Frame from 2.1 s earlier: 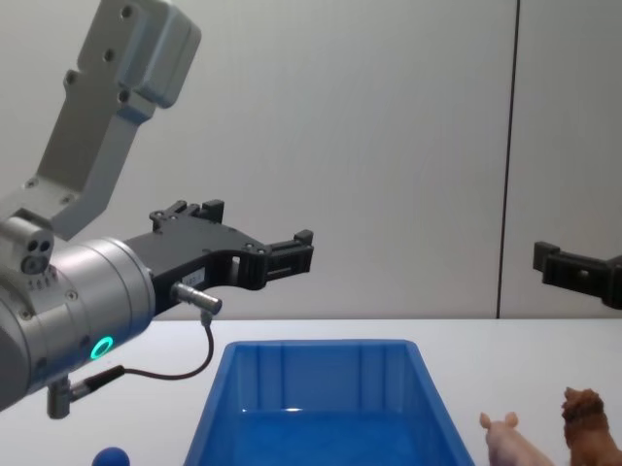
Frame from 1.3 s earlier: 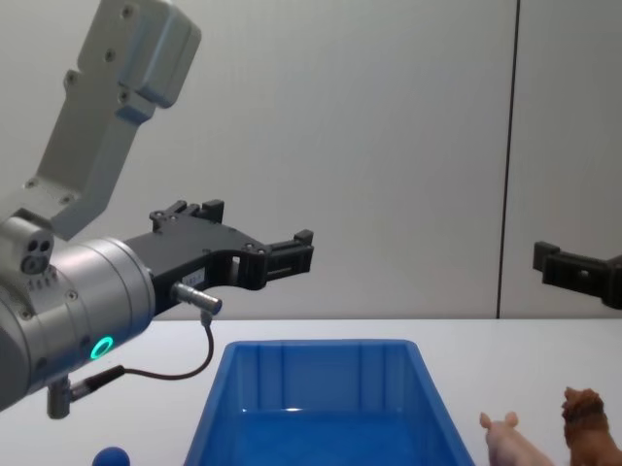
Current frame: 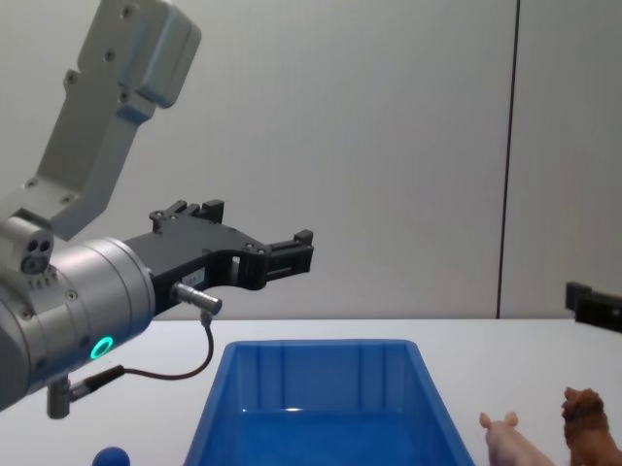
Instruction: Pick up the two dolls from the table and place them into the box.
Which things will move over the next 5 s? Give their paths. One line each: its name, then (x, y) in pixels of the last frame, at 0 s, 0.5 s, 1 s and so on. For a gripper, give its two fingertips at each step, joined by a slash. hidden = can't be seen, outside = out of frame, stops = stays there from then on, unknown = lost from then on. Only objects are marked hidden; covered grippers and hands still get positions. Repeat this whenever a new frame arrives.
brown toy lion: (597, 441) (597, 441) (597, 441) (597, 441) (598, 438) (586, 410) (555, 336) (460, 327) (352, 423) (294, 434) (294, 434)
robot's right gripper: (570, 301)/outside (575, 374)/outside (577, 439)/outside outside outside/(617, 460) (572, 443)/(601, 436) (544, 356)/(573, 349) (442, 328)/(469, 321) (344, 345)/(384, 334) (323, 346)/(394, 325) (381, 332)/(457, 310)

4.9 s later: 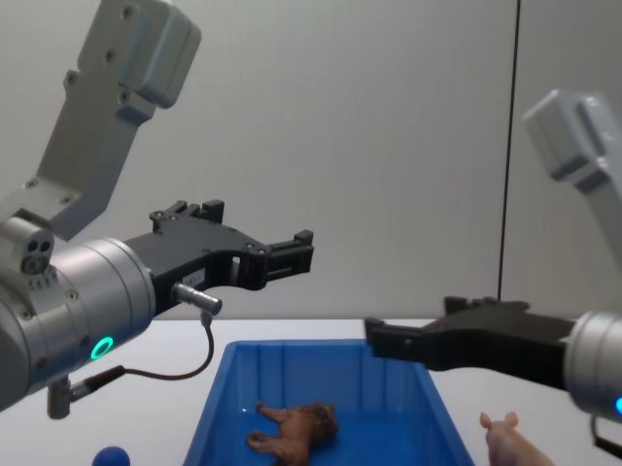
pink toy pig: (517, 453) (517, 453) (517, 453) (517, 453) (518, 453) (524, 437) (526, 384) (475, 318) (402, 335) (345, 427) (323, 464)
robot's right gripper: (366, 332)/(441, 310) (444, 356)/(524, 332) (480, 406)/(561, 380) (483, 458)/(564, 429) outside/(541, 460) outside (511, 411)/(544, 400) (461, 330)/(492, 321) (373, 317)/(411, 307) (351, 321)/(423, 302) (427, 319)/(507, 301)

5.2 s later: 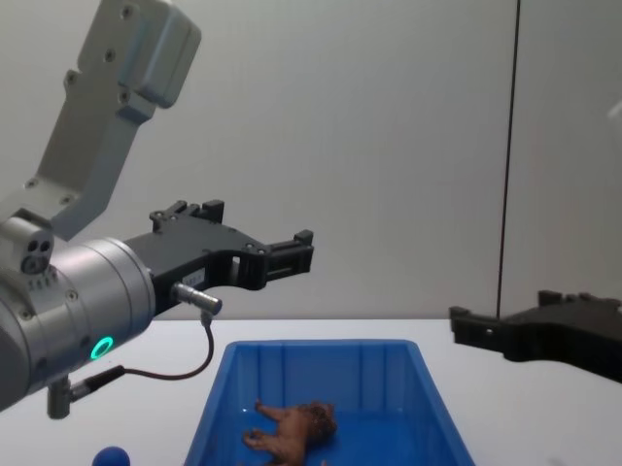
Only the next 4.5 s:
blue rounded toy: (111, 464) (111, 464) (111, 464) (111, 464) hidden (111, 464) (111, 456) (112, 444) (152, 359) (237, 354)
robot's left gripper: (218, 213)/(301, 243) (204, 227)/(287, 256) (146, 279)/(230, 305) (92, 351)/(177, 375) (63, 398)/(147, 421) (70, 429)/(144, 449) (83, 455)/(119, 464) (102, 425)/(122, 431) (146, 335)/(160, 339) (225, 251)/(251, 258)
robot's right gripper: (454, 321)/(536, 305) (485, 323)/(570, 308) (494, 324)/(580, 309) stops

